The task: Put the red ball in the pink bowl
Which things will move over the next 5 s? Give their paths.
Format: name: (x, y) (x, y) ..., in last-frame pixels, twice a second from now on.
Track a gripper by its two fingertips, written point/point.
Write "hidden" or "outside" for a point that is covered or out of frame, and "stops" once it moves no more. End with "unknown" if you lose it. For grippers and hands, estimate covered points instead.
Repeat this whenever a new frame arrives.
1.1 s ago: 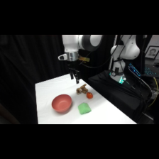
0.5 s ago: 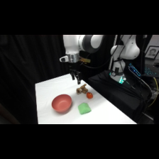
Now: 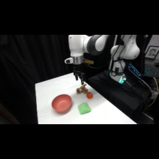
red ball: (90, 95) (90, 95) (90, 95) (90, 95) (90, 95) (90, 95) (89, 95) (88, 93) (87, 89) (86, 84) (79, 84)
gripper: (77, 80)/(83, 84) (80, 82)/(85, 86) (84, 84)/(89, 89) (87, 87)/(92, 92) (87, 90)/(93, 95) (87, 92)/(93, 97) (88, 95)/(90, 97) (88, 93)/(88, 93) (88, 88)/(89, 89) (85, 85)/(86, 86) (79, 84)/(79, 85)

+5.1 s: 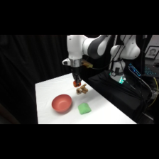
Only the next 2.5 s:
red ball: (77, 84) (69, 87) (62, 91) (62, 96) (62, 101) (62, 104)
gripper: (77, 84)/(77, 85) (68, 87)/(68, 88) (62, 92)/(62, 93) (61, 97)/(61, 98) (62, 99)/(62, 100) (61, 97)/(62, 103)

